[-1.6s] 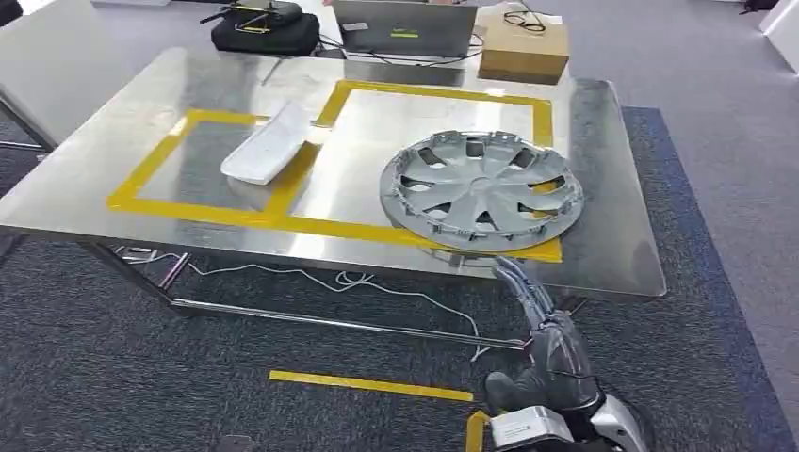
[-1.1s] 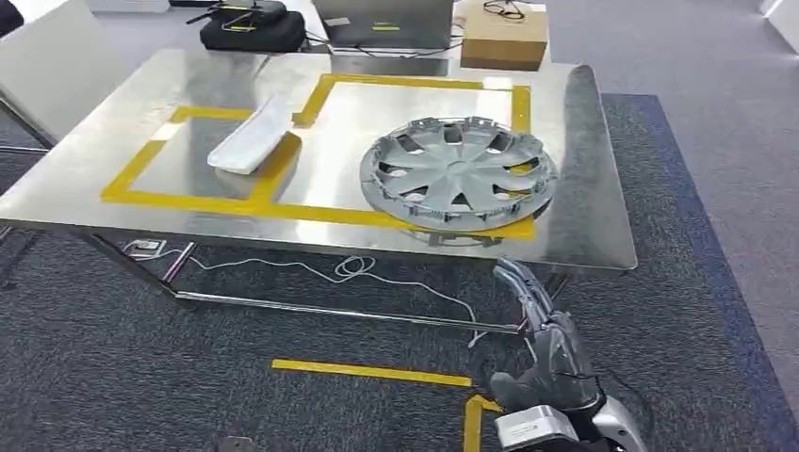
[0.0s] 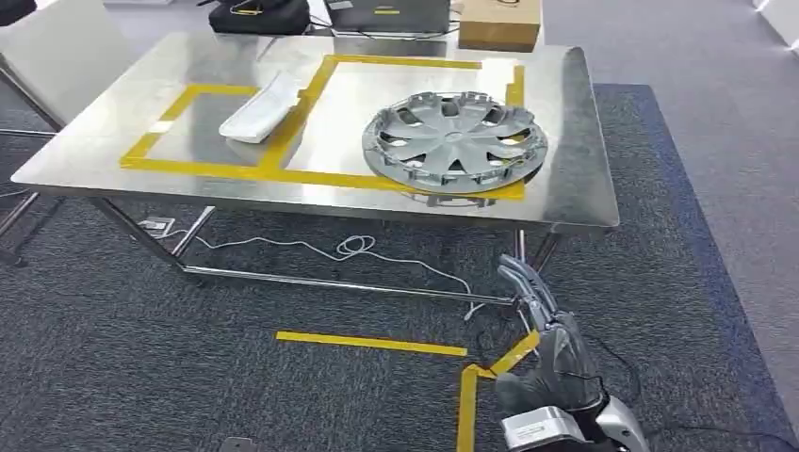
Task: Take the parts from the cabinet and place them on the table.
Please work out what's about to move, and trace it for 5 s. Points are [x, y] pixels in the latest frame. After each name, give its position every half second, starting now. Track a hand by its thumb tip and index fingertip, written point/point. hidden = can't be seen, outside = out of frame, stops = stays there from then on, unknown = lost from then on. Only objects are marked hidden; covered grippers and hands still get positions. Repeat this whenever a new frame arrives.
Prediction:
right robot hand: [502, 381]/[501, 268] [505, 379]/[503, 268] [506, 379]/[504, 267] [505, 380]/[504, 268] [505, 378]/[503, 268] [505, 379]/[504, 268] [501, 380]/[500, 268] [492, 379]/[491, 268] [480, 376]/[477, 268] [470, 371]/[464, 268] [462, 367]/[454, 268]

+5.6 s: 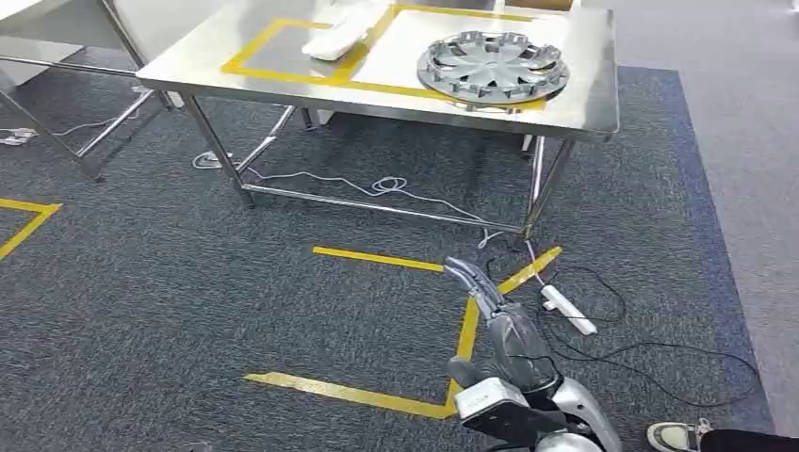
right robot hand: [454, 363]/[446, 266] [452, 360]/[443, 264] [453, 358]/[443, 263] [453, 357]/[444, 262] [450, 356]/[440, 261] [441, 348]/[429, 256] [443, 351]/[436, 260] [442, 348]/[433, 256] stops

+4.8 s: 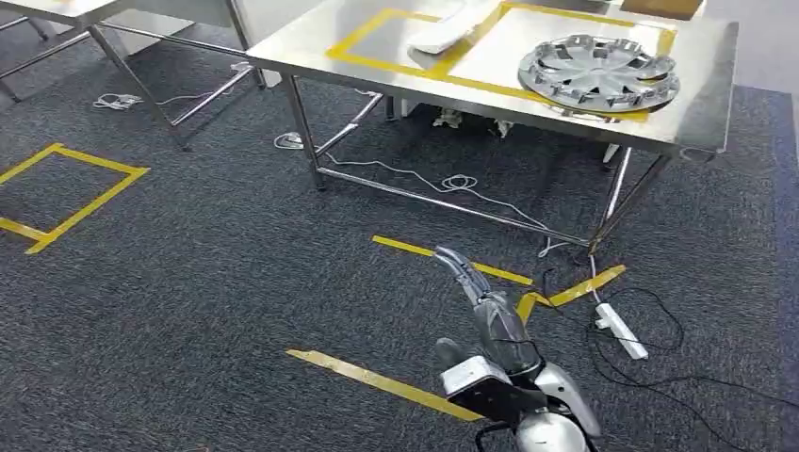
right robot hand: [442, 345]/[434, 255] [441, 343]/[433, 254] [441, 344]/[433, 256] [449, 345]/[442, 257] [455, 345]/[448, 257] [457, 344]/[449, 257] [458, 343]/[451, 257] [458, 344]/[452, 257] stops

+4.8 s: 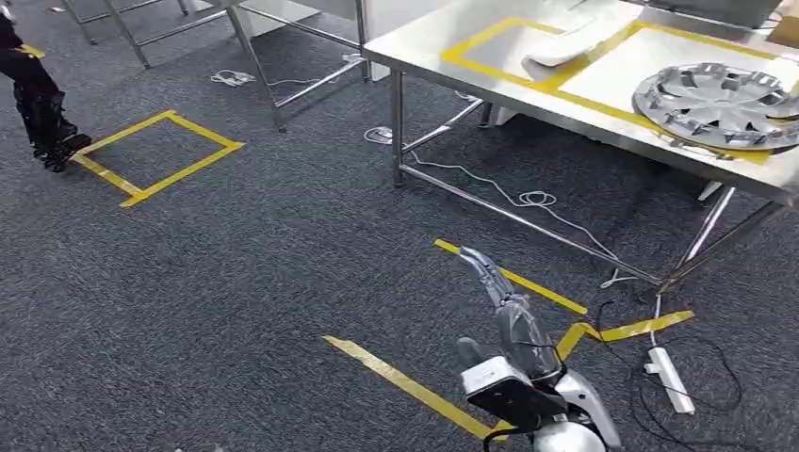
right robot hand: [464, 343]/[459, 255] [462, 346]/[457, 258] [463, 343]/[458, 256] [463, 341]/[459, 253] [463, 342]/[459, 256] [465, 343]/[460, 257] [461, 344]/[456, 258] [463, 347]/[460, 260] [468, 352]/[464, 264] [471, 355]/[468, 267] [471, 356]/[469, 270]

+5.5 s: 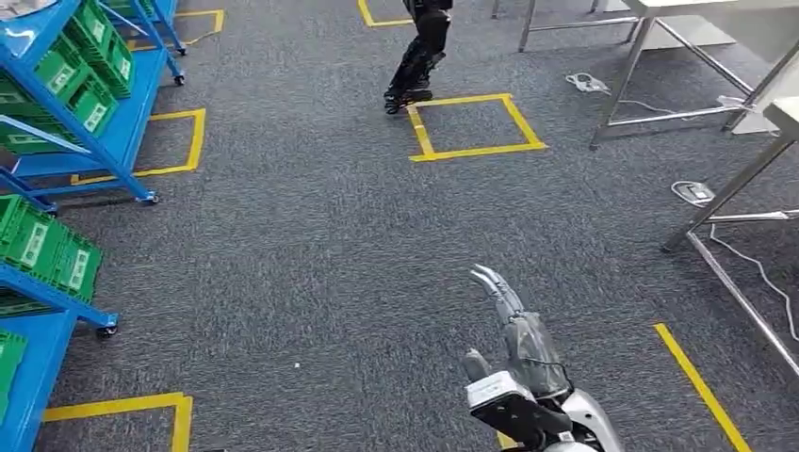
right robot hand: [472, 357]/[471, 272] [468, 358]/[465, 270] [468, 358]/[464, 270] [463, 358]/[462, 270] [471, 357]/[468, 270] [467, 357]/[463, 270] [467, 354]/[463, 264] stops

